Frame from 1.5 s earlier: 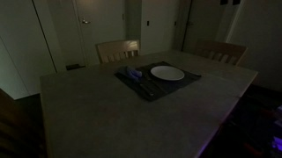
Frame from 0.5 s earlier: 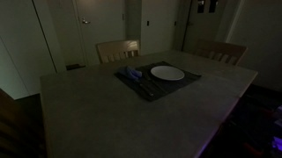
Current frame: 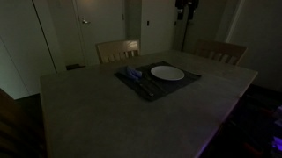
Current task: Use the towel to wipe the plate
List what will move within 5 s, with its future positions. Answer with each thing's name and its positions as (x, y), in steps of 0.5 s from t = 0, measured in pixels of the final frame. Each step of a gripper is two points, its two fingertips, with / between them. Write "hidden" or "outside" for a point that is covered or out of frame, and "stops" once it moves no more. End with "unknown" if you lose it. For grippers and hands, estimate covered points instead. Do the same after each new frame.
blue towel: (130, 73) (130, 73) (130, 73) (130, 73) (130, 73) (130, 73) (130, 73) (130, 73) (129, 72) (129, 66) (141, 53)
gripper: (189, 19)/(181, 20) (170, 26)/(161, 26) (159, 30)/(150, 31) (153, 37)/(143, 39) (143, 50)/(131, 53) (137, 60)/(125, 64) (136, 64)/(124, 69) (135, 69)/(125, 72) (132, 71)/(129, 72) (131, 64)/(130, 64) (145, 46)/(144, 47)

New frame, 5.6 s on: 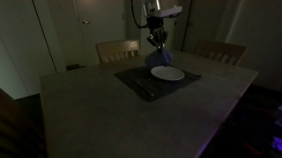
blue towel: (159, 58) (163, 69) (165, 73) (166, 72) (167, 70) (169, 73) (167, 74) (166, 72) (164, 69) (169, 70) (178, 72)
gripper: (162, 52)/(161, 53) (166, 66)/(165, 66) (169, 71)/(168, 71) (170, 70)/(169, 71) (173, 69)/(172, 69) (175, 70)/(173, 70) (170, 75)/(169, 75) (164, 72)/(163, 72) (165, 66)/(164, 67) (173, 68)/(172, 68) (181, 69)/(180, 70)

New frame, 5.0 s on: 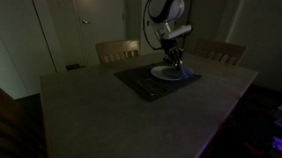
blue towel: (178, 72) (170, 74) (162, 71) (167, 70) (167, 73) (161, 72) (160, 69) (164, 71) (165, 72) (160, 71) (164, 70)
gripper: (181, 69)/(180, 70) (169, 73)/(168, 74) (164, 71)/(162, 71) (172, 70)/(170, 70) (170, 74)/(168, 74) (160, 73)/(159, 74) (162, 67)/(161, 67) (169, 69)/(168, 69) (166, 75)/(165, 75) (160, 71)/(159, 72) (169, 70)/(168, 71)

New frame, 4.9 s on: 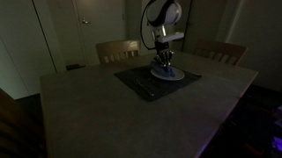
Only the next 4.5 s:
blue towel: (163, 69) (171, 71) (163, 67) (148, 56) (132, 58) (130, 62) (130, 67) (130, 70) stops
gripper: (168, 70)/(167, 70) (176, 71)/(175, 72) (167, 66)/(166, 66) (152, 52)/(151, 52) (135, 53)/(134, 53) (133, 62)/(132, 62) (134, 67)/(134, 67) (134, 68)/(133, 69) (136, 69)/(131, 71) (136, 57)/(127, 60)

